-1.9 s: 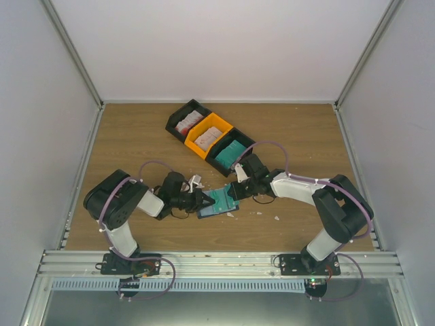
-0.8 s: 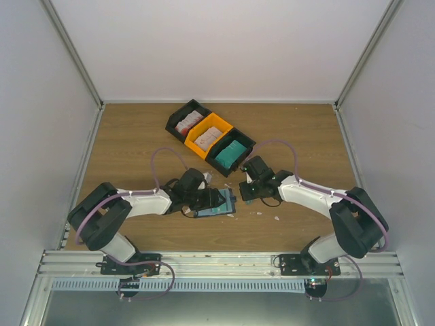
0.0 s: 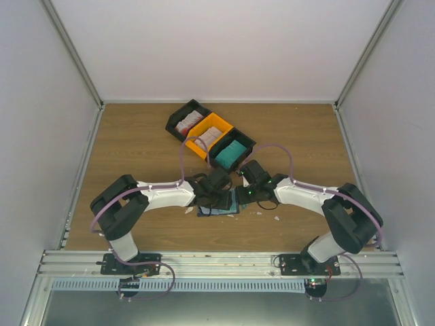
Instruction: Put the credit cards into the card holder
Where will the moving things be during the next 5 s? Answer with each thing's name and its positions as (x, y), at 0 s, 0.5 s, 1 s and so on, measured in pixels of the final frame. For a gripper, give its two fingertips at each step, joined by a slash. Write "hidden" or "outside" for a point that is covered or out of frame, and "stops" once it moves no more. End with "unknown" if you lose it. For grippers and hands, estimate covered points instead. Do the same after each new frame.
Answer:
teal credit card: (242, 200) (247, 200) (233, 185) (226, 184) (224, 187) (224, 189) (225, 197) (224, 203) stops
robot's left gripper: (220, 203)/(232, 204) (219, 205)/(234, 206) (211, 193)/(226, 196) (216, 189)/(221, 193) (221, 192)/(221, 192) (213, 187)/(219, 189) (194, 201)/(202, 199) (194, 206)/(201, 205) (197, 207)/(201, 206) stops
robot's right gripper: (238, 196)/(239, 196) (244, 194)/(245, 194) (232, 179)/(233, 179) (220, 185)/(220, 184) (223, 191)/(223, 187) (227, 190)/(228, 190) (225, 204)/(226, 204) (226, 203)/(227, 203) (224, 205)/(224, 205) (221, 206)/(222, 207) (226, 206)/(227, 207)

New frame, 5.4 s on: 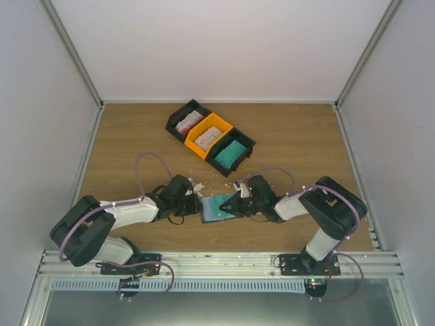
robot's left gripper: (199, 207)/(202, 206) (200, 207)/(203, 206) (199, 208)/(203, 207) (197, 211)/(205, 209) (203, 212)/(208, 211) (205, 212)/(209, 211) (206, 212)/(209, 211) (205, 210)/(208, 209) (207, 209)/(209, 208) (205, 213)/(208, 212) (204, 214)/(207, 213)
robot's right gripper: (220, 208)/(221, 208) (212, 209)/(219, 210) (206, 208)/(222, 206) (211, 200)/(231, 197) (212, 205)/(228, 202) (209, 208)/(223, 206) (215, 206)/(229, 204) (214, 208)/(228, 206) (212, 209)/(225, 208) (228, 193)/(244, 191) (238, 194)/(247, 193)

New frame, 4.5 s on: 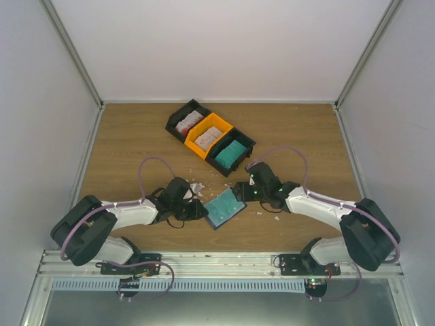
dark blue card holder: (225, 208) (225, 208) (226, 206) (227, 201) (222, 207) (218, 212) stops
robot's left gripper: (205, 213)/(208, 213) (204, 214)/(207, 214) (205, 214)/(208, 213) (204, 204)/(212, 203) (199, 211)/(203, 210) (198, 210)/(201, 209) (195, 204)/(201, 203) (206, 209)/(211, 209) stops
robot's right gripper: (233, 190)/(249, 189) (238, 194)/(245, 193) (239, 192)/(240, 192) (240, 186)/(241, 186) (221, 199)/(223, 198) (207, 214)/(213, 211) (202, 220)/(208, 216) (206, 217)/(212, 214) (220, 201)/(230, 198) (221, 210)/(229, 208) (219, 215)/(222, 214)

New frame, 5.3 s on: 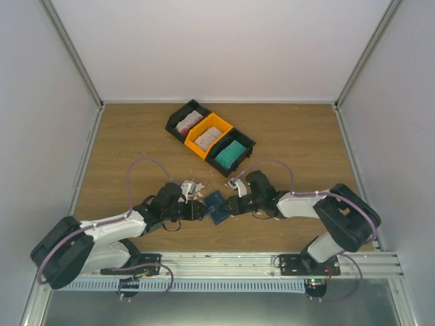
dark blue card holder: (217, 207) (237, 187) (244, 204) (222, 210) (216, 211) (223, 209) (227, 208) stops
robot's left gripper: (202, 207)/(207, 208) (195, 175)/(206, 177) (187, 174)/(198, 174) (176, 173)/(188, 172) (184, 186)/(196, 185) (207, 207)/(214, 207) (219, 207)/(226, 207) (219, 208)/(226, 208) (219, 207)/(226, 207) (211, 204)/(220, 204) (212, 210)/(219, 209)
robot's right gripper: (219, 208)/(221, 208) (244, 186)/(248, 185) (256, 200)/(260, 198) (214, 214)/(225, 208) (220, 195)/(233, 191) (237, 200)/(243, 198) (240, 199)/(241, 199) (232, 200)/(233, 200) (230, 201)/(231, 201) stops

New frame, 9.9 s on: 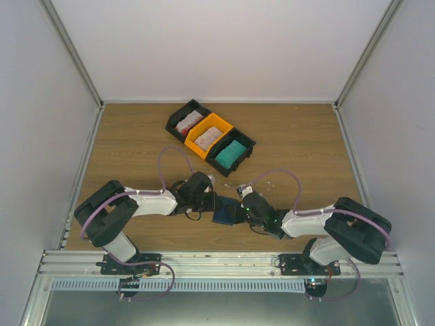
dark blue card holder: (225, 211) (224, 210) (224, 211) (225, 215) (227, 219) (228, 219) (229, 220) (229, 220) (228, 220) (226, 219) (225, 217)
robot's left gripper: (216, 205)/(222, 204) (216, 204)/(222, 203) (216, 203)/(221, 203) (209, 212)/(217, 211) (216, 218)/(223, 216) (218, 217)/(223, 216) (219, 216)/(224, 215) (218, 215)/(224, 214) (218, 215)/(223, 214) (217, 214)/(221, 214) (216, 213)/(220, 212)
robot's right gripper: (227, 209)/(227, 209) (224, 209)/(225, 209) (223, 208)/(224, 208) (227, 214)/(227, 214) (227, 217)/(227, 217) (229, 216)/(230, 216) (228, 215)/(231, 215) (232, 209)/(243, 208) (230, 217)/(239, 218) (229, 217)/(236, 217) (227, 215)/(234, 214)

